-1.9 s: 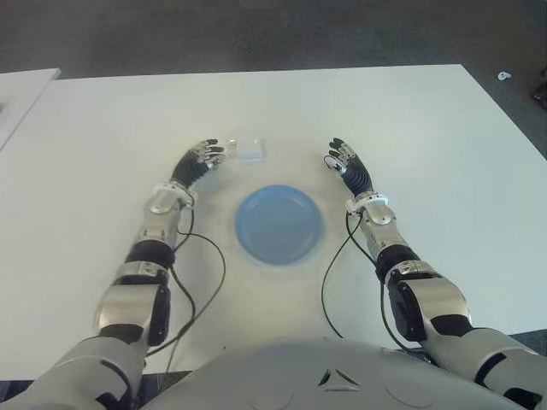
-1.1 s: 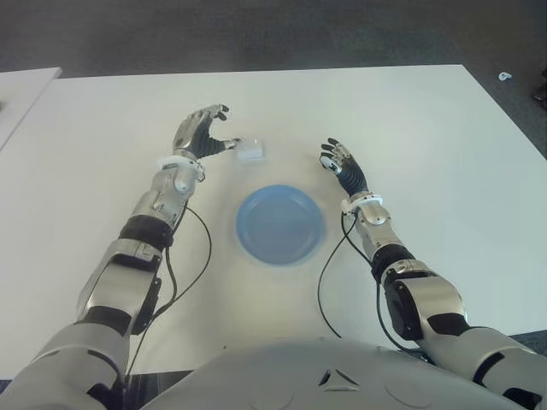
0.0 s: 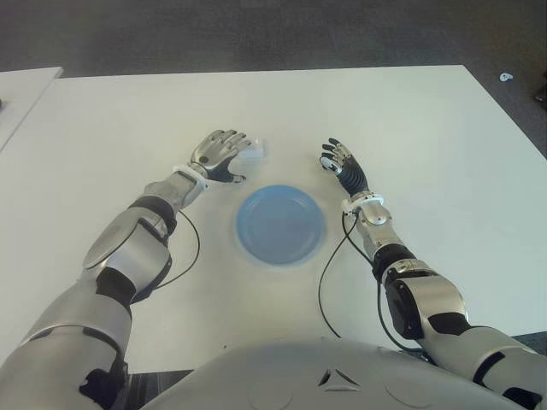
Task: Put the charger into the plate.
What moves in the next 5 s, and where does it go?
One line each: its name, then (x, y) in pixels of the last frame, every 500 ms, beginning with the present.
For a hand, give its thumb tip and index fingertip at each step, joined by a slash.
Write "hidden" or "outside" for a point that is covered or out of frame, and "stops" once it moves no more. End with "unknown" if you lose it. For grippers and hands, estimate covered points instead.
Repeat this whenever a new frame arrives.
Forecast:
white charger: (250, 149) (250, 149) (245, 149) (242, 150) (241, 150) (236, 154) (230, 159) (226, 162) (223, 164) (227, 174) (230, 184)
left robot hand: (245, 179)/(251, 143) (246, 178)/(250, 146) (243, 178)/(245, 147) (241, 178)/(241, 147) (238, 179)/(238, 148) (224, 183)/(233, 154) (207, 188)/(228, 162) (200, 191)/(223, 167) (195, 194)/(220, 172) (196, 207)/(223, 181) (196, 219)/(225, 190)

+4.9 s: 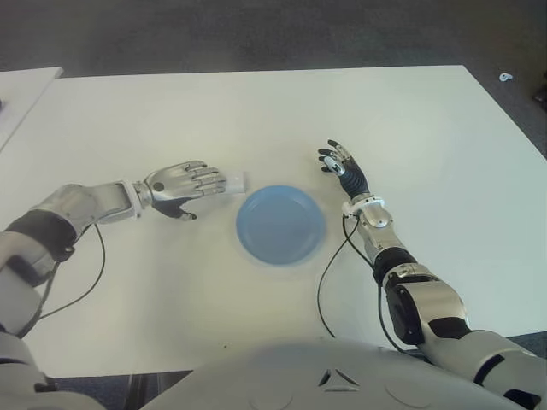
white charger: (230, 183) (229, 188) (228, 194) stops
left robot hand: (197, 217)/(226, 189) (194, 227)/(225, 197) (192, 238)/(223, 204) (194, 238)/(224, 203) (198, 230)/(223, 195) (206, 212)/(219, 172) (215, 188)/(213, 142) (226, 177)/(213, 130) (232, 181)/(211, 141) (234, 188)/(213, 152) (235, 193)/(216, 159)

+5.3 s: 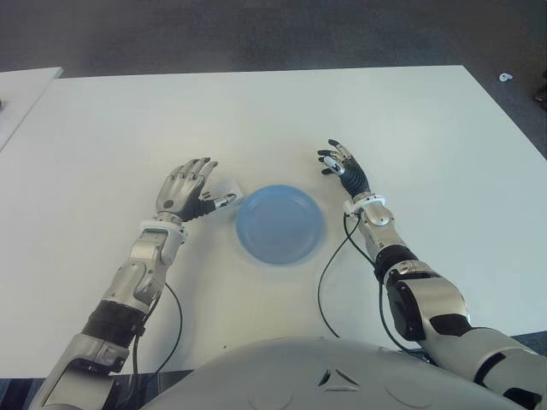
left robot hand: (236, 196)/(217, 162) (237, 199)/(220, 165) (237, 201)/(221, 168) (236, 202)/(221, 170) (234, 202)/(220, 172) (235, 201)/(221, 171) stops

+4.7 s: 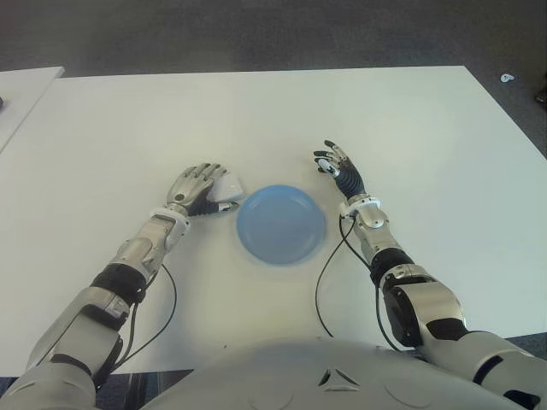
white charger: (225, 188) (226, 188) (225, 186) (224, 186) (224, 186) (228, 184) (239, 182) (250, 179) (260, 181) (267, 190) (275, 198)
left robot hand: (238, 206)/(227, 170) (239, 206)/(224, 173) (238, 202)/(220, 172) (237, 199)/(218, 172) (237, 200)/(217, 173) (241, 199)/(221, 172) (253, 197)/(232, 168) (264, 196)/(243, 164) (273, 199)/(253, 164) (280, 208)/(262, 172) (286, 217)/(271, 180)

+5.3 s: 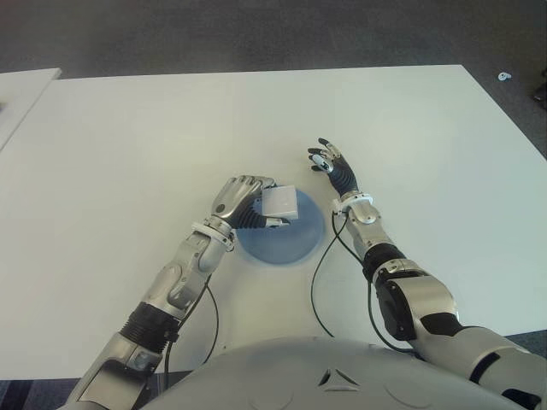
white charger: (279, 203) (276, 211) (272, 220) (269, 225) stops
left robot hand: (290, 223)/(276, 184) (288, 222)/(276, 181) (287, 222)/(277, 178) (285, 222)/(276, 174) (283, 222)/(276, 169) (275, 213)/(271, 162) (255, 191)/(253, 152) (234, 169)/(235, 142) (228, 163)/(227, 141) (228, 167)/(223, 145) (230, 169)/(218, 149)

